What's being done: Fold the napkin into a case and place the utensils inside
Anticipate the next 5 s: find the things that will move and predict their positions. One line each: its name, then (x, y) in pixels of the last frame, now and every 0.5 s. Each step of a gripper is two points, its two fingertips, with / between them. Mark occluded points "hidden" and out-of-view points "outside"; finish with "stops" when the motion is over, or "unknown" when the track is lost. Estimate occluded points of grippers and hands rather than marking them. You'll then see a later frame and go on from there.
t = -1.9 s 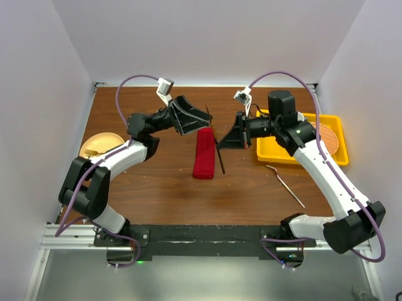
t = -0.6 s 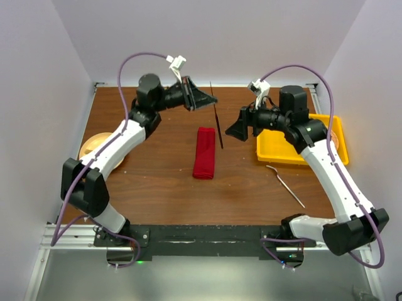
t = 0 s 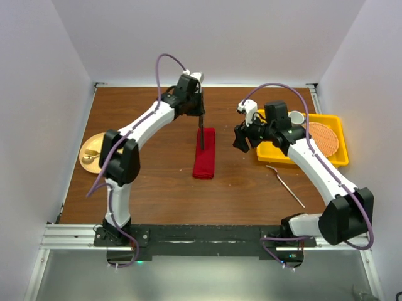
red folded napkin: (204, 153) (204, 153) (204, 158) (202, 170) (202, 171) (203, 173) stops
dark table knife: (202, 121) (202, 115) (203, 125) (202, 141) (203, 142) (204, 144) (204, 145) (204, 148) (204, 156) (204, 165) (204, 169)
robot's left gripper: (201, 112)/(203, 112) (203, 106)/(205, 107) (203, 118)/(205, 118) (202, 133)/(204, 133) (203, 134)/(205, 134) (203, 142)/(205, 141) (204, 142)/(206, 142) (201, 143)/(203, 143) (203, 148)/(205, 148) (204, 159)/(206, 159) (204, 163)/(206, 163)
robot's right gripper: (233, 145)/(243, 135) (230, 148)/(239, 141) (228, 147)/(236, 142) (227, 149)/(234, 145) (228, 165)/(232, 160) (214, 193)/(213, 188) (206, 207)/(206, 206) (202, 209)/(202, 209) (199, 204)/(199, 203) stops

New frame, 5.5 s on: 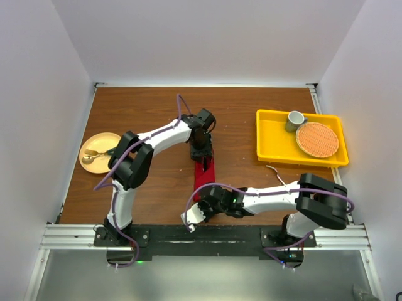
silver fork: (285, 186) (285, 186) (285, 186) (285, 186) (285, 186) (283, 184) (270, 170) (225, 133) (211, 128) (208, 128) (200, 131)
robot's left gripper: (202, 162)/(210, 161) (197, 139)/(215, 136) (166, 91)/(186, 92) (165, 94)/(184, 99) (165, 92)/(185, 98) (167, 93)/(186, 98) (164, 93)/(180, 95) (189, 110)/(200, 113) (202, 114)/(210, 115) (208, 112)/(209, 112) (200, 115)/(200, 115)
robot's right gripper: (200, 203)/(200, 203) (202, 201)/(202, 200) (233, 159)/(237, 149) (273, 184)/(278, 175) (281, 189)/(285, 184) (282, 181)/(282, 181) (269, 167)/(269, 167) (220, 129)/(220, 129) (207, 124)/(207, 124) (206, 125)/(206, 125) (208, 134)/(215, 129)

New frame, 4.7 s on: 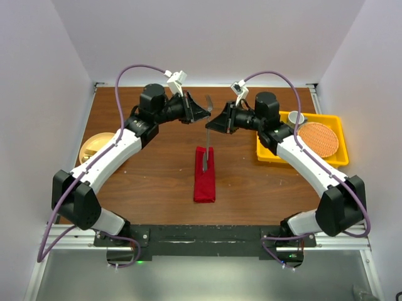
silver fork: (208, 129) (194, 133) (192, 132) (196, 134) (199, 140) (201, 142) (201, 144) (200, 148) (200, 153) (199, 160) (199, 165)
robot's left gripper: (209, 113)/(209, 113) (193, 120)/(193, 120) (192, 130)/(192, 130) (197, 132)/(197, 132) (200, 135)/(200, 135) (200, 136)/(200, 136) (201, 138)/(201, 138) (200, 140)/(200, 140) (199, 147)/(199, 147) (199, 153)/(199, 153) (198, 157)/(198, 157)
robot's right gripper: (206, 126)/(207, 125) (220, 148)/(225, 141) (211, 193)/(211, 193) (204, 203)/(204, 203) (205, 205)/(205, 205) (205, 203)/(205, 203) (205, 203)/(205, 203) (205, 203)/(205, 203) stops

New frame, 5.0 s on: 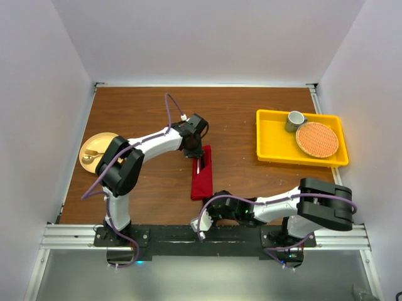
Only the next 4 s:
silver fork: (199, 166) (197, 169) (196, 171) (195, 171) (193, 171) (191, 173) stops
robot's left gripper: (198, 157)/(198, 157) (197, 161)/(197, 161) (196, 160)/(196, 160) (193, 159)/(193, 159) (191, 161)/(191, 161) (187, 164)/(191, 163) (177, 161)/(196, 156) (173, 138)/(193, 133) (150, 124)/(170, 127)
robot's right gripper: (203, 200)/(203, 200) (203, 200)/(203, 200) (203, 200)/(203, 200) (203, 199)/(203, 199) (203, 199)/(203, 199) (203, 199)/(203, 199) (203, 199)/(203, 199) (203, 206)/(203, 206) (203, 181)/(207, 162)

